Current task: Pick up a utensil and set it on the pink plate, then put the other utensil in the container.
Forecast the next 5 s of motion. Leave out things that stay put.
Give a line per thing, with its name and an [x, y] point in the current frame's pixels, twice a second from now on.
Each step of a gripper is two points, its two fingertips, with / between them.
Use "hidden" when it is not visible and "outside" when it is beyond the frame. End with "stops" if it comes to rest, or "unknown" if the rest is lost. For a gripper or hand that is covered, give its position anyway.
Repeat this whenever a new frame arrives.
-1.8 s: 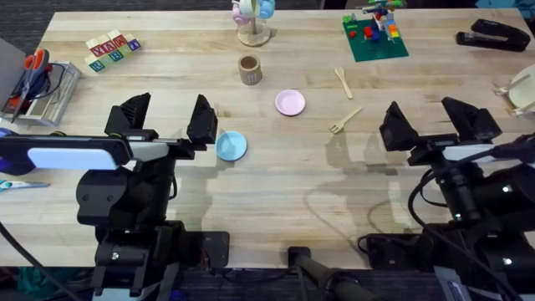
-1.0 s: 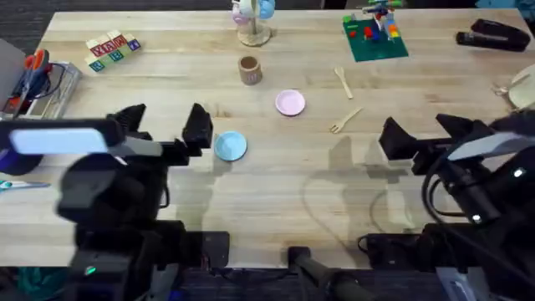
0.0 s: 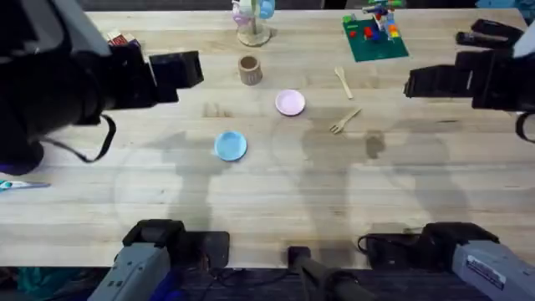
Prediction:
wooden fork: [346, 120] [346, 120] [346, 120] [346, 120] [346, 120] [343, 119] [340, 117] [335, 110] [319, 87] [295, 78] [292, 77]
robot's right gripper: [411, 88]/[460, 91] [409, 87]/[453, 106] [373, 86]/[411, 108] [338, 105]/[373, 123] [330, 104]/[360, 125] [332, 108]/[353, 122] [338, 114]/[340, 116] [336, 115]/[336, 115] [322, 83]/[322, 83] [290, 76]/[290, 76] [292, 61]/[292, 61]

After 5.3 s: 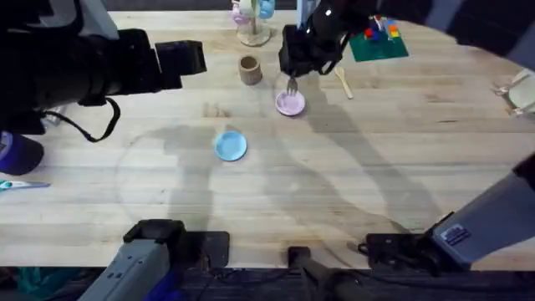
wooden fork: [293, 76] [292, 89] [292, 95] [290, 96] stops
robot's right gripper: [292, 71]/[292, 71] [291, 84]/[291, 84] [291, 92]/[291, 92] [282, 93]/[300, 91] [273, 94]/[308, 90] [293, 66]/[332, 58] [329, 37]/[370, 35] [338, 36]/[378, 38] [329, 65]/[365, 64] [323, 84]/[356, 82] [320, 84]/[353, 83]

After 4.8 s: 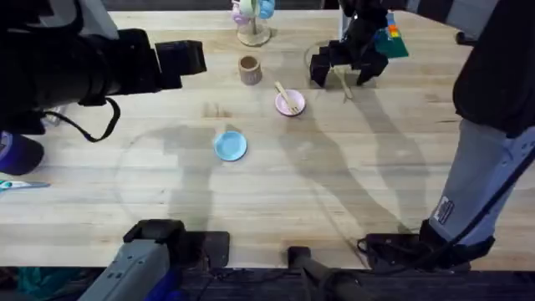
wooden spoon: [344, 83] [344, 83] [339, 83] [337, 82] [330, 66] [325, 42] [301, 12] hidden hidden [251, 6] [245, 16]
robot's left gripper: [135, 65]/[188, 59] [135, 65]/[188, 59] [135, 65]/[188, 59] [135, 65]/[188, 59] [135, 65]/[188, 59] [127, 48]/[181, 60] [134, 38]/[169, 58] [157, 53]/[178, 67] [157, 50]/[179, 69] [169, 40]/[190, 63] [181, 47]/[199, 70]
robot's right gripper: [322, 84]/[355, 82] [322, 83]/[348, 83] [334, 82]/[337, 82] [335, 82]/[335, 82] [330, 73]/[330, 73] [322, 38]/[322, 38] [301, 7]/[301, 7] outside outside outside outside

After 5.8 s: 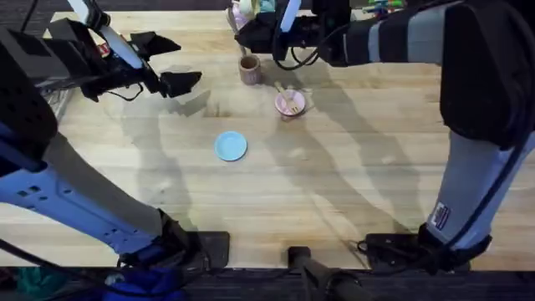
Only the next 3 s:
wooden spoon: [237, 32] [238, 38] [240, 45] [242, 52] [241, 64] stops
robot's left gripper: [181, 47]/[199, 70] [181, 47]/[199, 70] [181, 47]/[199, 70] [181, 47]/[199, 70] [181, 47]/[199, 70] [180, 46]/[199, 69] [144, 5]/[177, 32]
robot's right gripper: [238, 34]/[238, 34] [239, 45]/[239, 45] [242, 54]/[242, 54] [243, 53]/[243, 53] [238, 67]/[248, 40] [238, 68]/[249, 42] [265, 40]/[283, 17]

